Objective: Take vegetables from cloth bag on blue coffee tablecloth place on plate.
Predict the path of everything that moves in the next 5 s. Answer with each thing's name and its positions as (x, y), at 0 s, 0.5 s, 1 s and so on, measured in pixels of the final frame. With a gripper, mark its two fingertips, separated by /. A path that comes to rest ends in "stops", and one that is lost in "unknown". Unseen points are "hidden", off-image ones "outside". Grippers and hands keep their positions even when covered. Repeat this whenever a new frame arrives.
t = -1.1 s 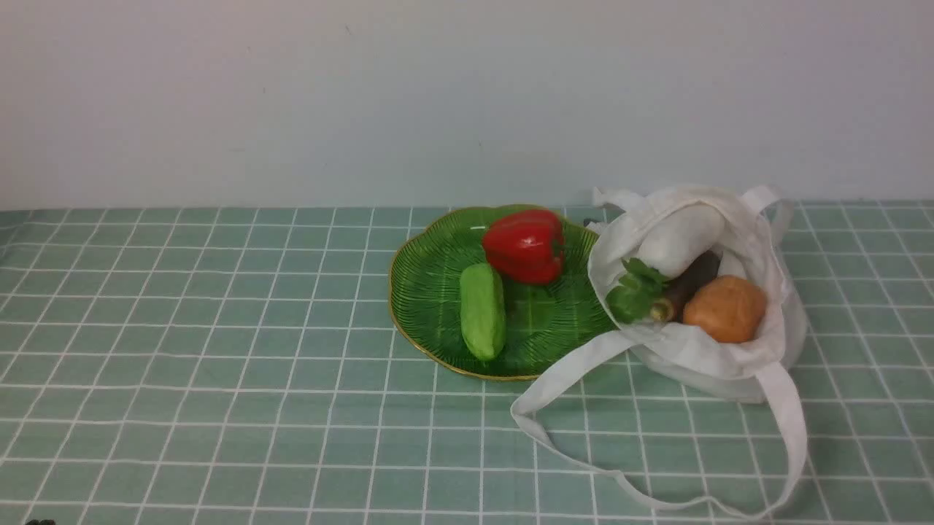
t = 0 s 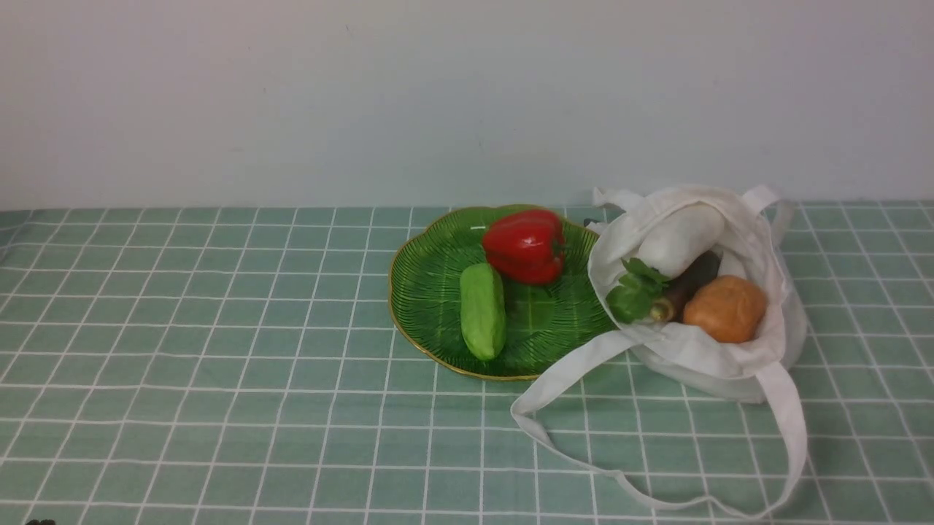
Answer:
white radish with green leaves: (668, 254) (668, 254) (668, 254) (668, 254) (668, 254) (668, 254) (668, 255) (668, 259) (667, 262) (615, 248) (526, 263)
robot's right gripper: outside outside outside outside outside (777, 271)/(823, 288) (675, 222)/(727, 260) (661, 226)/(704, 262) (661, 222)/(702, 249) (572, 203)/(620, 213) (508, 244)/(557, 234)

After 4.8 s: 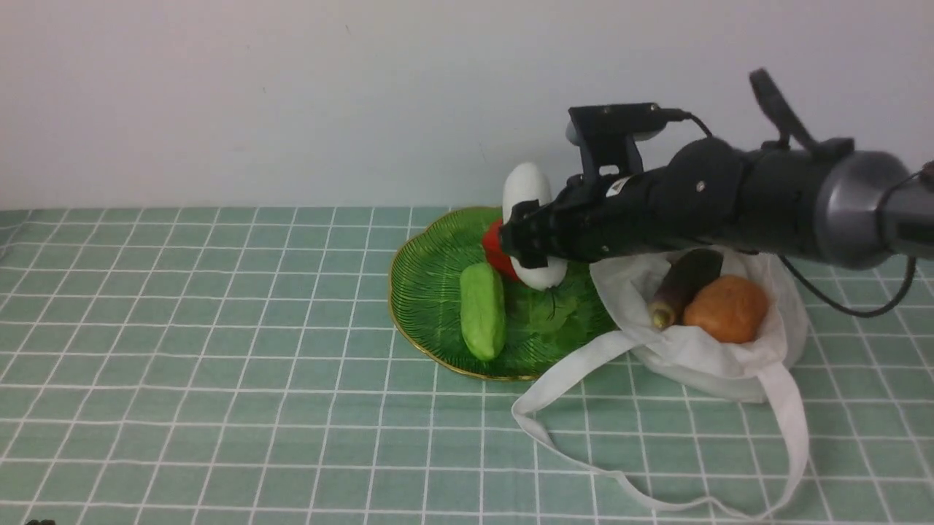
white radish with green leaves: (537, 248) (504, 293) (512, 289) stops
light green cucumber: (482, 311) (438, 302) stops
robot's right gripper: (509, 236)/(554, 228) (502, 237)/(566, 219) (765, 111)/(793, 86) outside outside outside outside outside stops

